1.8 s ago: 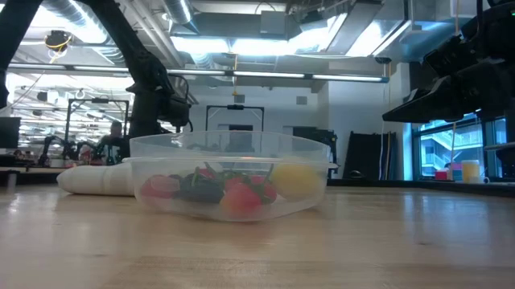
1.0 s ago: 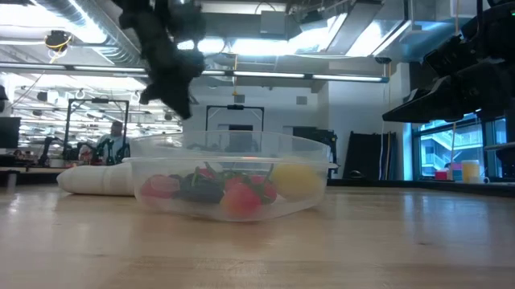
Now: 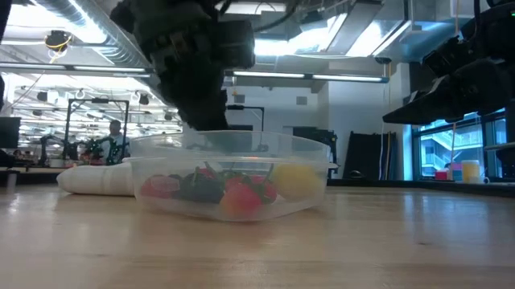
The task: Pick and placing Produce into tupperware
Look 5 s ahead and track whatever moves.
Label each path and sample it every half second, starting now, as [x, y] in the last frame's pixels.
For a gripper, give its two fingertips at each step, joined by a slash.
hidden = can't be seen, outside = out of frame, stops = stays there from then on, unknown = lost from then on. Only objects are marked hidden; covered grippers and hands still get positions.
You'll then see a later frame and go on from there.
robot's left gripper: [229, 149]/[228, 147] [227, 159]/[226, 157] [231, 157]/[227, 150] [242, 93]/[238, 84] [215, 43]/[212, 33] [181, 76]/[178, 68] [181, 77]/[179, 71] stops
robot's right gripper: [389, 121]/[380, 124] [390, 121]/[380, 124] [390, 121]/[380, 124] [390, 121]/[380, 125] [390, 122]/[380, 126] [381, 60]/[373, 70] [381, 60]/[373, 70] [381, 59]/[371, 72] [381, 51]/[371, 68] [327, 46]/[335, 58] [305, 71]/[320, 75]

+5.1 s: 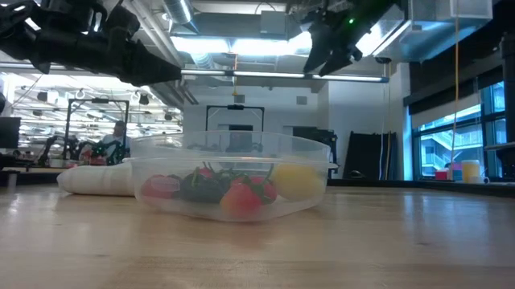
robot's right gripper: [302, 75]/[317, 78] [300, 115]/[315, 114] [301, 134]/[320, 134] [291, 145]/[305, 143] [298, 163]/[308, 159] [298, 177]/[306, 173] [298, 185]/[306, 181] [300, 185]/[306, 182] [296, 188]/[302, 186] [294, 188]/[300, 185] [292, 187]/[297, 184]

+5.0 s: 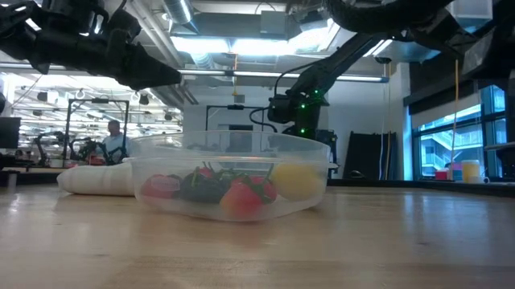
robot's right gripper: [292, 187]/[297, 184] [284, 184]/[289, 182] [281, 183]/[286, 181] [280, 183]/[284, 179] [278, 183]/[282, 179] [282, 172]/[286, 169] [254, 151]/[254, 149] [244, 149]/[246, 148] [247, 151]/[249, 150] [255, 154]/[255, 154] [284, 161]/[281, 162]

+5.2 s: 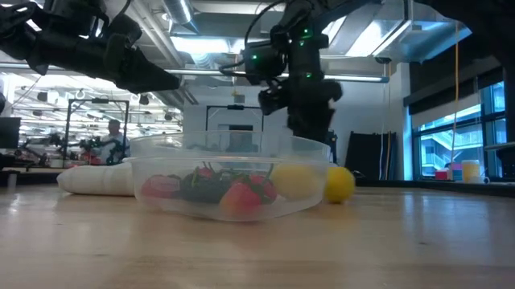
yellow lemon: [336, 185] [376, 186] [415, 186] [440, 187] [445, 188] [436, 179] [373, 133] [286, 81] [260, 106] [268, 155] [272, 177]
robot's right gripper: [312, 161]/[306, 164] [377, 145]/[363, 146] [435, 183]/[395, 175] [455, 196]/[407, 185] [471, 225]/[420, 210] [463, 226]/[423, 213] [381, 168]/[359, 160] [265, 81]/[247, 86] [246, 128]/[229, 129] [255, 152]/[237, 150] [249, 123]/[230, 125]

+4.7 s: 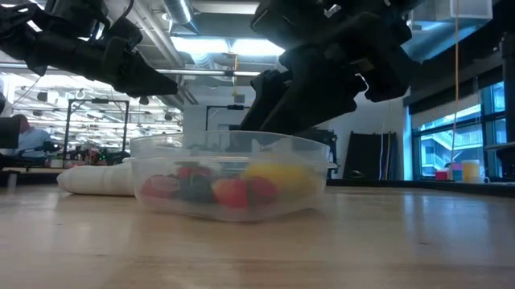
yellow lemon: [270, 179] [273, 176] [284, 175] stops
robot's left gripper: [177, 91]/[177, 87] [178, 87]/[178, 83] [168, 85]/[170, 81] [154, 91]/[157, 87] [148, 98]/[153, 94] [145, 108]/[150, 105] [140, 91]/[145, 87] stops
robot's right gripper: [257, 153]/[236, 150] [265, 59]/[251, 71] [327, 47]/[318, 56] [362, 79]/[359, 83] [377, 81]/[379, 87] [379, 87]/[380, 93] [387, 78]/[388, 83] [389, 74]/[393, 80] stops

